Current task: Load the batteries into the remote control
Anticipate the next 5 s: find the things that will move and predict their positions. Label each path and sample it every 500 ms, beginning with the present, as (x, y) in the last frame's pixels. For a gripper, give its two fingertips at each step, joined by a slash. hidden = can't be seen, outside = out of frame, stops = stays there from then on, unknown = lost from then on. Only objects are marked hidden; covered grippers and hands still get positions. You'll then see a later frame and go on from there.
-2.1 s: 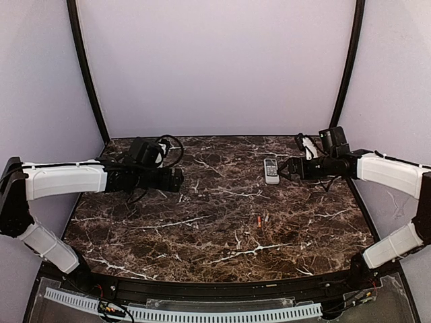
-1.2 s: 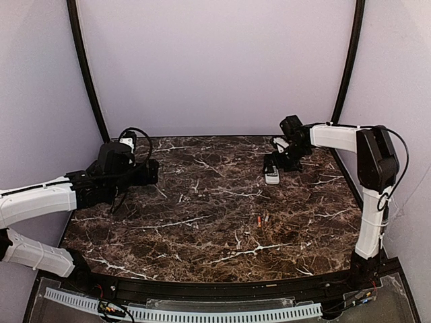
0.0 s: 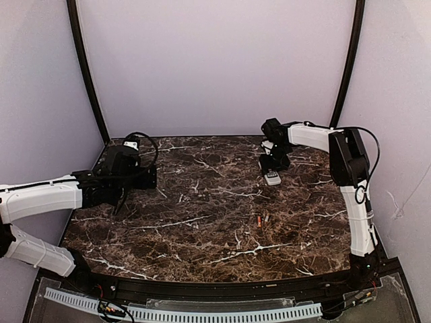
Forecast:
white remote control: (270, 172) (267, 163) (253, 111) (238, 105) (223, 110) (218, 114) (218, 117) (217, 128) (212, 138) (220, 154) (222, 157)
robot's left gripper: (128, 167)/(156, 170) (128, 159)/(157, 163) (157, 153)/(180, 161) (201, 141)/(212, 153) (221, 141)/(229, 154) (224, 132)/(231, 144) (224, 128)/(229, 135) (212, 140)/(222, 149) (204, 148)/(215, 160) (212, 161)/(222, 175) (214, 162)/(224, 178)
robot's right gripper: (264, 174)/(277, 171) (264, 173)/(276, 170) (248, 113)/(257, 113) (232, 112)/(232, 113) (220, 113)/(215, 111) (218, 116)/(213, 114) (218, 118)/(213, 115) (222, 121)/(225, 120) (222, 132)/(235, 131) (221, 147)/(233, 146) (222, 153)/(230, 153)

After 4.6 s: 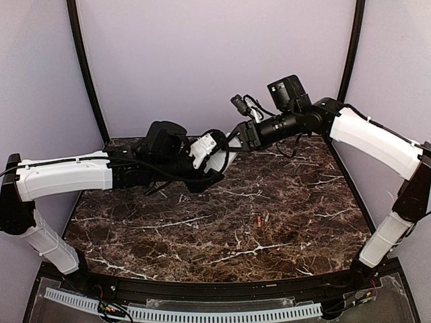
white remote control: (222, 157) (222, 157) (223, 158) (236, 156) (242, 156) (241, 156) (240, 155) (240, 154) (241, 155) stops
robot's left gripper: (212, 162)/(223, 177) (214, 161)/(224, 177) (213, 162)/(225, 181) (195, 146)/(215, 163) (206, 161)/(219, 163) (215, 165)/(225, 164) (219, 163)/(224, 162) (220, 161)/(224, 160) (219, 161)/(223, 160) (219, 161)/(222, 160) (217, 160)/(220, 160)
robot's right gripper: (222, 148)/(232, 147) (223, 156)/(230, 156) (226, 159)/(229, 159) (246, 150)/(248, 151) (247, 157)/(248, 158) (243, 156)/(244, 157) (243, 157)/(244, 157) (246, 155)/(246, 156) stops

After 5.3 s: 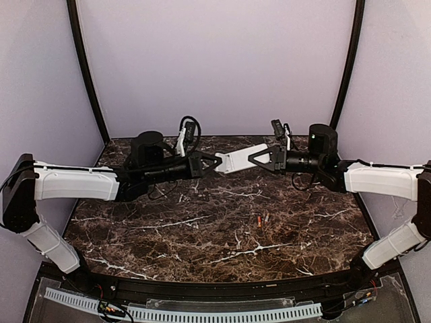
white remote control: (244, 158) (257, 160) (270, 169) (271, 172) (274, 174) (281, 179) (284, 180) (282, 181) (274, 179) (272, 180) (268, 191)
white battery cover: (220, 162) (219, 159) hidden hidden (198, 209) stops
robot's left gripper: (219, 160)/(220, 160) (215, 163)/(216, 162) (191, 177)/(193, 177) (188, 194)/(190, 194) (192, 200)/(196, 203) (205, 203)/(215, 211) (231, 197)/(243, 203) (252, 176)/(259, 178) (257, 177)/(260, 176) (260, 177)/(260, 176) (255, 186)/(255, 187)
robot's right gripper: (249, 158)/(250, 160) (265, 158)/(266, 160) (274, 169)/(276, 170) (274, 171)/(276, 172) (278, 174)/(280, 175) (286, 178)/(287, 179) (289, 181)/(290, 181) (288, 179)/(287, 179) (280, 179)/(279, 179) (277, 177)/(276, 178) (280, 181)/(275, 180)

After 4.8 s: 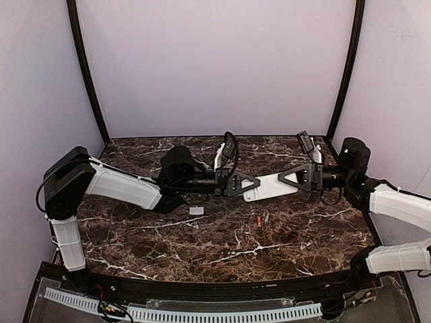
white remote control: (270, 187) (264, 198) (260, 207) (259, 204) (259, 196) (259, 196) (280, 181) (293, 179) (298, 180) stops
robot's left gripper: (258, 182)/(258, 182) (253, 193)/(253, 194) (250, 201)/(250, 203) (249, 194)/(249, 195) (249, 190)/(249, 191) (249, 188)/(249, 190) (226, 165)/(235, 169) (243, 206)/(255, 212) (249, 214)/(260, 220) (254, 216)/(265, 221) (254, 217)/(263, 222)
robot's right gripper: (279, 178)/(275, 177) (278, 191)/(271, 189) (268, 203)/(264, 202) (267, 207)/(264, 206) (267, 207)/(264, 205) (265, 205)/(265, 204) (284, 189)/(285, 189) (299, 185)/(301, 186) (301, 188)/(303, 189) stops

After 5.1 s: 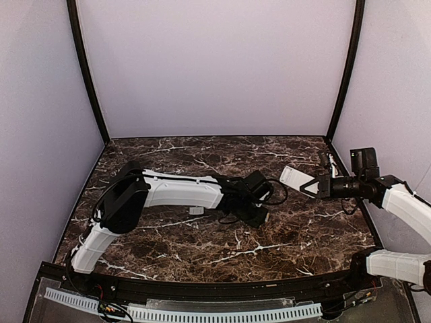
white remote control: (299, 182) (296, 186) (281, 193) (263, 204) (253, 202) (249, 199) (249, 197) (249, 197) (249, 196) (250, 199) (250, 204)
orange battery: hidden hidden hidden (224, 185) (229, 185) (232, 186) (232, 188) (231, 191) (230, 193) (230, 196) (228, 201)
robot's left gripper: (254, 217)/(263, 222) (247, 219)/(248, 220) (213, 218)/(215, 219) (220, 188)/(222, 189) (230, 184)/(231, 185) (232, 185)/(233, 186) (231, 184)/(232, 186) (230, 182)/(232, 184) (227, 181)/(233, 186) (218, 173)/(230, 187) (217, 182)/(225, 198)
robot's right gripper: (301, 189)/(304, 189) (299, 192)/(301, 193) (286, 200)/(287, 201) (266, 213)/(267, 214) (255, 210)/(256, 211) (253, 206)/(254, 207) (253, 205)/(254, 206) (252, 203)/(253, 204) (253, 203)/(254, 204) (255, 206)/(256, 206) (255, 210)/(255, 211)

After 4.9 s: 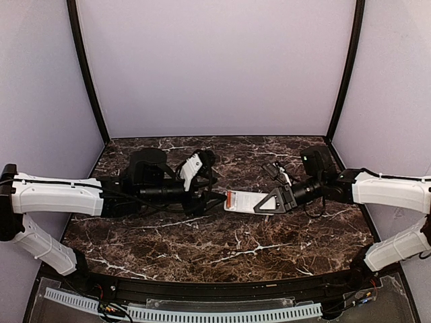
white remote control: (250, 203) (249, 207) (248, 212) (247, 217) (248, 218) stops
orange battery: (228, 200) (227, 205) (227, 211) (226, 217) (226, 219) stops
robot's left gripper: (216, 180)/(225, 197) (218, 194)/(221, 211) (222, 193)/(223, 208) (224, 201)/(224, 213) (227, 205)/(226, 214) (226, 211)/(226, 217) (228, 214)/(228, 217) (224, 216)/(223, 219) (225, 217)/(224, 223) (225, 211)/(224, 223) (226, 209)/(224, 224)
robot's right gripper: (255, 210)/(256, 211) (255, 215)/(255, 215) (254, 221)/(254, 222) (254, 224)/(254, 225) (254, 226)/(254, 226) stops

